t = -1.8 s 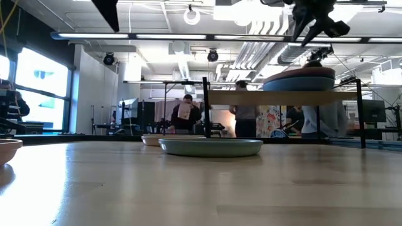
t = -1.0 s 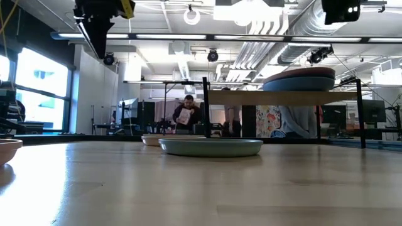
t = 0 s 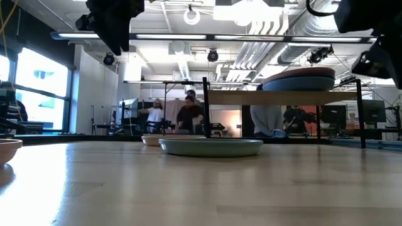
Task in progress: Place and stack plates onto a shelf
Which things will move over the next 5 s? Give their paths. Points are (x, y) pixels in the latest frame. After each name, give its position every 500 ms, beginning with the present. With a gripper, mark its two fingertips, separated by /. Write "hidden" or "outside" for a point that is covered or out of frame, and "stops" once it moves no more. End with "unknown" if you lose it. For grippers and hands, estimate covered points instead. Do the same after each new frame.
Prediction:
peach plate: hidden hidden hidden hidden hidden (355, 104) (266, 67) (227, 61) (232, 69) (235, 70) (236, 71)
robot's left gripper: (120, 55)/(126, 52) (119, 55)/(126, 51) (119, 55)/(126, 51) (119, 55)/(126, 51) (119, 55)/(126, 51) (120, 55)/(125, 51) (124, 57)/(125, 55) (127, 62)/(128, 61) (127, 65)/(128, 64) stops
robot's right gripper: outside outside outside outside outside (352, 97)/(352, 97) (261, 58)/(261, 58) (248, 59)/(248, 59) (258, 67)/(258, 67) (256, 70)/(256, 70) (256, 71)/(256, 71)

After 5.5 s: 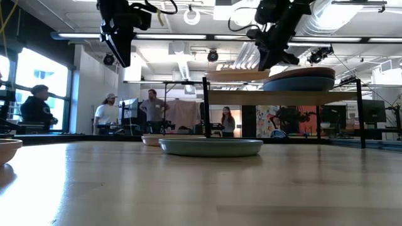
peach plate: (237, 75) (241, 79) (241, 83) (240, 83) (239, 83) (238, 84) stops
robot's left gripper: (126, 68)/(128, 67) (126, 68)/(128, 67) (126, 68)/(128, 67) (126, 67)/(129, 67) (126, 67)/(129, 67) (126, 67)/(129, 67) (126, 68)/(129, 67) (127, 67)/(128, 67) (139, 82)/(136, 83) (150, 104)/(146, 107) (154, 126)/(149, 130)
robot's right gripper: (259, 75)/(259, 75) (261, 82)/(261, 82) (265, 83)/(265, 83) (259, 79)/(259, 79) (258, 82)/(258, 82) (255, 81)/(256, 81) (252, 77)/(255, 78) (236, 44)/(238, 47) (229, 16)/(230, 20) (238, 26)/(240, 30) (239, 29)/(241, 33)

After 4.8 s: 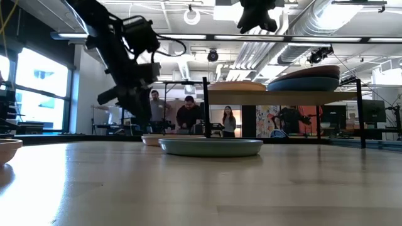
beige plate: (174, 140) (174, 140) (174, 140) (164, 127) (161, 102) (169, 56) (172, 46) (173, 46) (174, 47) (174, 48) (180, 47)
robot's left gripper: (151, 117)/(146, 120) (151, 138)/(146, 142) (150, 143)/(146, 146) (144, 144)/(143, 144) (140, 106)/(140, 106) (140, 61)/(140, 61) (139, 48)/(139, 48) (137, 57)/(137, 57) (140, 55)/(140, 55) (144, 53)/(144, 53) (147, 52)/(143, 55)
robot's right gripper: (239, 29)/(241, 32) (239, 29)/(241, 33) (239, 29)/(241, 33) (239, 29)/(241, 33) (237, 25)/(240, 29) (233, 18)/(238, 25) (216, 21)/(223, 29) (209, 38)/(217, 44) (206, 47)/(210, 50) stops

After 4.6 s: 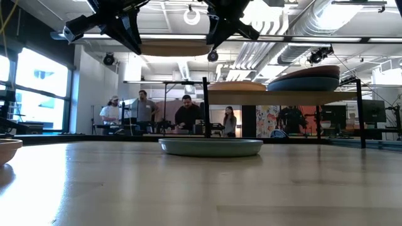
beige plate: (175, 48) (181, 47) (187, 45) (197, 44) (221, 47) (236, 55) (237, 69) (236, 76) stops
robot's left gripper: (144, 52)/(144, 53) (148, 51)/(143, 55) (149, 48)/(144, 53) (148, 46)/(144, 52) (147, 51)/(145, 56) (146, 55)/(144, 60) (144, 58)/(143, 63) stops
robot's right gripper: (207, 48)/(207, 48) (208, 49)/(208, 49) (214, 48)/(214, 48) (226, 44)/(226, 44) (249, 45)/(249, 45) (260, 55)/(260, 55) (260, 70)/(260, 70) (259, 78)/(259, 78) stops

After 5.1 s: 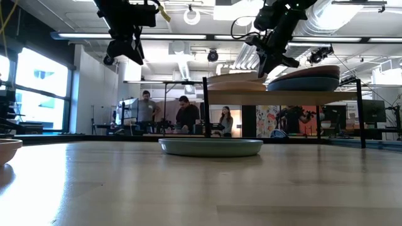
robot's left gripper: (144, 59)/(143, 64) (144, 59)/(143, 64) (145, 58)/(144, 63) (148, 56)/(148, 61) (149, 57)/(149, 62) (149, 57)/(149, 62) (149, 57)/(149, 62) (150, 57)/(150, 61) (135, 69)/(137, 72) (114, 76)/(116, 79) (93, 76)/(95, 79)
robot's right gripper: (259, 78)/(260, 79) (256, 76)/(259, 78) (254, 66)/(258, 69) (255, 69)/(259, 71) (252, 66)/(256, 68) (249, 73)/(253, 75) (250, 76)/(254, 78) (247, 69)/(251, 71) (249, 52)/(254, 56) (253, 83)/(260, 85) (267, 113)/(273, 113)

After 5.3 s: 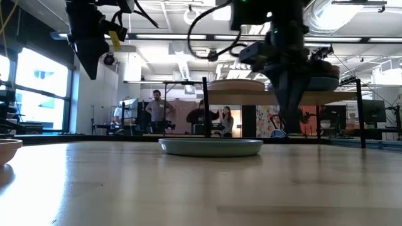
green plate: (210, 147) (210, 147) (210, 147) (210, 147) (210, 147) (211, 147) (212, 148) (213, 132) (215, 102) (214, 66) (218, 49)
robot's left gripper: (93, 76)/(95, 79) (93, 76)/(95, 79) (95, 76)/(97, 79) (95, 76)/(97, 79) (96, 76)/(97, 79) (97, 76)/(99, 79) (98, 76)/(99, 79) (98, 76)/(99, 79) (98, 76)/(99, 79) (98, 76)/(99, 79) (104, 77)/(106, 79)
robot's right gripper: (285, 110)/(291, 111) (283, 106)/(290, 110) (263, 114)/(270, 119) (260, 129)/(268, 134) (258, 137)/(265, 142) (253, 143)/(260, 147) (255, 147)/(256, 148) (254, 135)/(254, 135) (253, 97)/(253, 97) (247, 64)/(247, 64) (247, 48)/(247, 48)

